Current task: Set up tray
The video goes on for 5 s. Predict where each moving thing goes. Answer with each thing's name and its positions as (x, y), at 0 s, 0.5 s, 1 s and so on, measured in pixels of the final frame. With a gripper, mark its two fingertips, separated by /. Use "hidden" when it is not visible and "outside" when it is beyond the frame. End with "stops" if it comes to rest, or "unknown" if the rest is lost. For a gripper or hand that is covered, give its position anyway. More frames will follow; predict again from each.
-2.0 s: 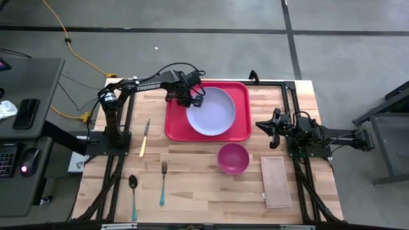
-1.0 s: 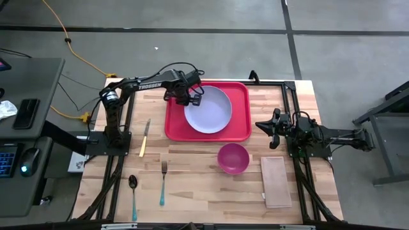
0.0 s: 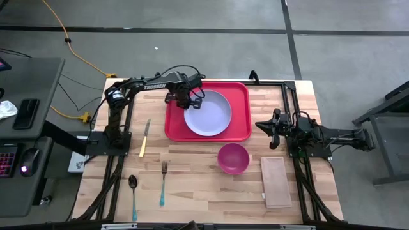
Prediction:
robot's left gripper: (185, 108)/(185, 108) (184, 108)/(185, 108) (183, 107)/(185, 108) (183, 108)/(185, 109) (181, 108)/(187, 109) (179, 110)/(185, 112) (193, 108)/(198, 110) (204, 128)/(209, 132) (214, 137)/(218, 142) (218, 143)/(223, 147) (217, 143)/(222, 147)

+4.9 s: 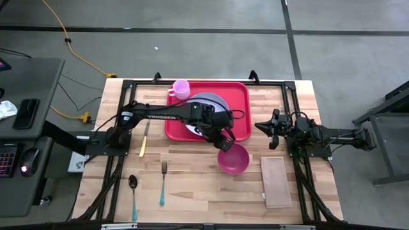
robot's left gripper: (217, 143)/(222, 147) (217, 143)/(222, 146) (218, 145)/(224, 148) (217, 147)/(222, 151) (216, 149)/(221, 153) (217, 149)/(222, 153) (217, 153)/(222, 156) (216, 150)/(222, 154) (219, 150)/(220, 151) (219, 153)/(220, 153) (222, 155)/(222, 155)

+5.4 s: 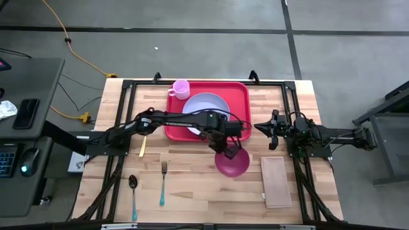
magenta bowl: (232, 160) (227, 160) (223, 157) (219, 155) (218, 146) (217, 130) (214, 117) (212, 109) (210, 107) (208, 105) (206, 106)
robot's left gripper: (219, 153)/(220, 153) (214, 151)/(214, 152) (209, 149)/(209, 149) (206, 147)/(207, 147) (206, 137)/(206, 137) (205, 122)/(205, 122) (203, 110)/(203, 110) (200, 103)/(201, 103) (199, 101)/(200, 102) (197, 97)/(198, 97) (195, 102)/(196, 102)

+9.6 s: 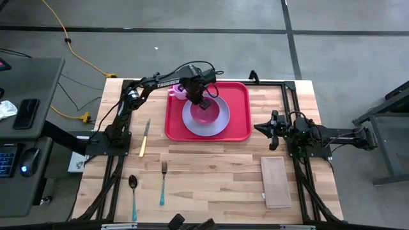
robot's left gripper: (194, 102)/(196, 104) (192, 101)/(197, 105) (191, 101)/(195, 105) (192, 94)/(198, 97) (187, 90)/(193, 93) (185, 107)/(191, 111) (185, 123)/(190, 129) (186, 142)/(192, 148) (199, 164)/(205, 170) (206, 172)/(211, 178) (207, 172)/(211, 178)
robot's right gripper: (254, 127)/(254, 127) (254, 127)/(254, 127) (254, 127)/(254, 127) (254, 127)/(254, 127) (254, 127)/(254, 127) (254, 127)/(254, 127) (254, 127)/(254, 127) (256, 126)/(256, 126) (261, 134)/(261, 134) (264, 150)/(264, 150) (266, 162)/(266, 162)

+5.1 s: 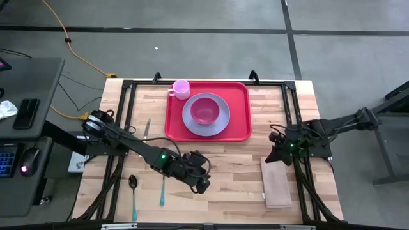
robot's left gripper: (206, 171)/(210, 177) (203, 169)/(207, 175) (193, 163)/(196, 168) (187, 160)/(188, 165) (182, 167)/(183, 173) (180, 171)/(181, 177) stops
robot's right gripper: (266, 162)/(266, 162) (264, 162)/(264, 162) (259, 156)/(259, 156) (258, 156)/(258, 156) (270, 162)/(270, 162) (278, 166)/(278, 166) (277, 167)/(280, 164) (269, 165)/(270, 161) stops

